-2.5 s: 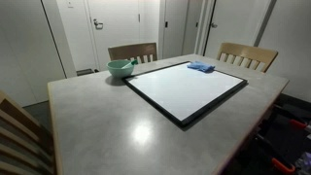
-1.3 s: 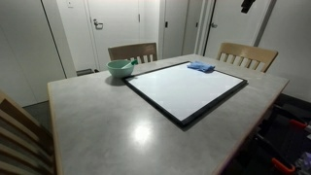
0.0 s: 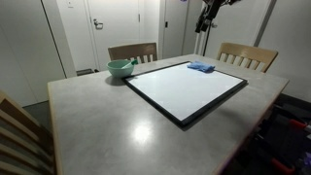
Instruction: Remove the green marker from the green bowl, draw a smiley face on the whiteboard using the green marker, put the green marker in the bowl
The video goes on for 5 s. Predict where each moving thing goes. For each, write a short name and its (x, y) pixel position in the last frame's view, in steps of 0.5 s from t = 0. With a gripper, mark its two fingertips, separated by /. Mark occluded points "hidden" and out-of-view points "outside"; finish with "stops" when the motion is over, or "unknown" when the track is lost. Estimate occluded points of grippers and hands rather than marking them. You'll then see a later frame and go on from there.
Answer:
gripper: (197, 32)/(203, 31) (186, 38)/(192, 37) (186, 39)/(191, 38) (182, 46)/(190, 46) (171, 50)/(178, 53) (159, 51)/(164, 54) (149, 51)/(151, 53) (142, 54)/(144, 56) (137, 53)/(138, 56) (135, 53)/(135, 56) (135, 57)/(134, 60)

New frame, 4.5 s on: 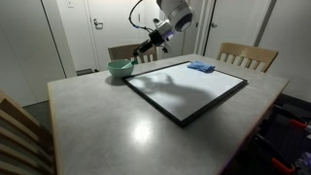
gripper: (135, 53)/(135, 56) (135, 57)/(134, 60) (136, 60)/(135, 63) (136, 61)/(136, 64) (136, 60)/(135, 64) (134, 60)/(134, 64) (134, 63)/(134, 67) (132, 62)/(132, 65) (131, 61)/(131, 65) (130, 62)/(129, 65) (129, 63)/(128, 65)

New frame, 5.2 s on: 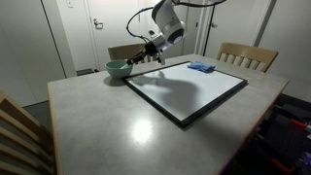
green marker: (124, 67) (124, 67) (124, 67) (123, 66) (122, 62) (127, 54) (138, 48) (151, 46) (162, 46) (170, 48) (168, 56)
gripper: (129, 63)/(128, 65) (129, 65)/(129, 66) (130, 67)/(130, 68) (129, 65)/(130, 67) (128, 61)/(128, 63) (128, 51)/(129, 52) (140, 43)/(140, 44) (153, 41)/(153, 42) (165, 39)/(165, 39) (171, 42)/(171, 42) (169, 51)/(169, 51)

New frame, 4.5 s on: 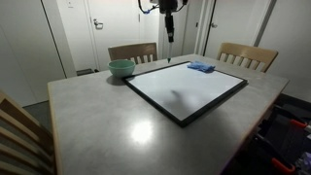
green marker: (171, 48) (167, 57) (165, 60) (163, 61) (163, 64) (162, 65) (163, 65) (165, 66) (166, 67) (167, 66) (168, 62)
gripper: (171, 42)/(171, 42) (169, 52)/(169, 52) (167, 56)/(167, 57) (165, 56)/(164, 57) (164, 58)/(164, 59) (164, 59)/(164, 60) (164, 60)/(164, 60) (165, 60)/(165, 61) (168, 61)/(168, 62) (168, 61)/(168, 61) (169, 56)/(169, 57)

